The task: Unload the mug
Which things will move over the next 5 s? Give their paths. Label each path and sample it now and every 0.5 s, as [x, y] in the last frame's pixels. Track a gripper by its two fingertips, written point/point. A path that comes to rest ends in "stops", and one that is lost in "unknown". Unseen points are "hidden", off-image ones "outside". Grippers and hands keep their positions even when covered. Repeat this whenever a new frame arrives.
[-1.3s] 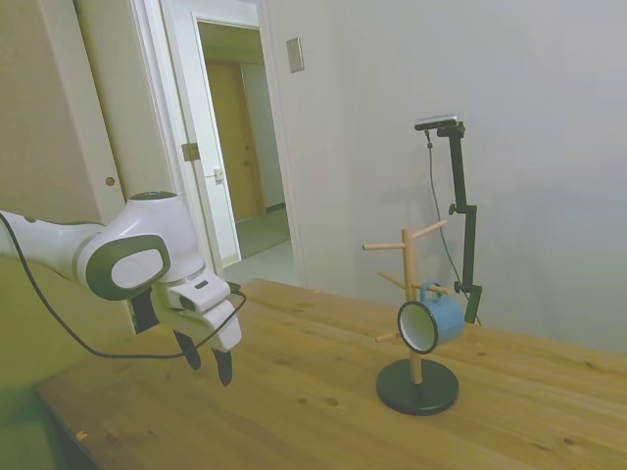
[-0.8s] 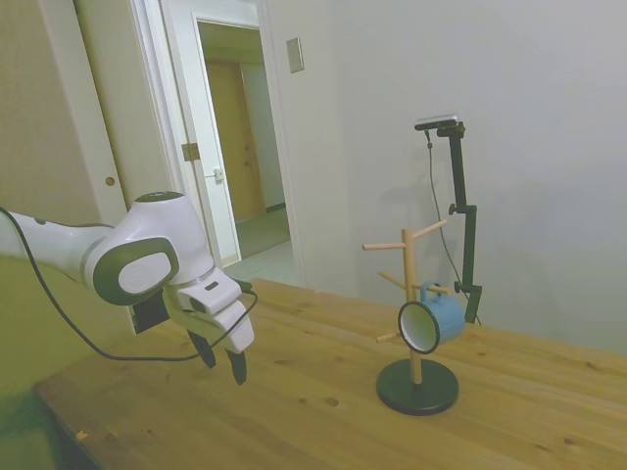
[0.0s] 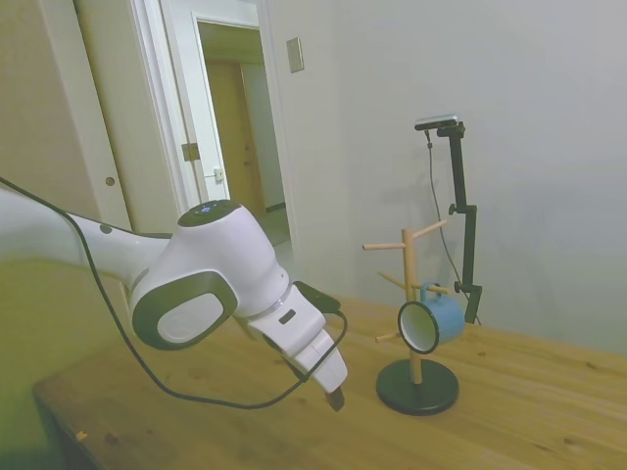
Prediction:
gripper: [340, 404]/[309, 378] [376, 383]/[341, 360] [414, 359]/[378, 333] [440, 348]/[401, 324] [462, 352]/[422, 328] [470, 348]/[431, 327] [469, 348]/[432, 329] [460, 344]/[439, 333] [452, 339]/[444, 336] [450, 337]/[450, 337] [456, 336]/[456, 336]

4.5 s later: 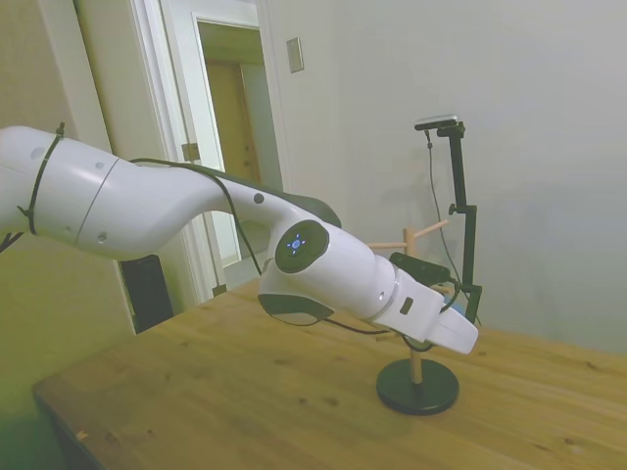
blue mug: [433, 321] [438, 320] [442, 324] [446, 329] [456, 342] [407, 344] [336, 351] [287, 372] [281, 389] stops
gripper: [450, 337]/[450, 337] [456, 336]/[456, 336] [450, 333]/[450, 333] [459, 337]/[459, 337] [472, 346]/[472, 346] [427, 354]/[427, 354] [359, 356]/[359, 356] [306, 372]/[306, 372] [301, 394]/[301, 394] [304, 394]/[304, 394] [309, 393]/[297, 389]

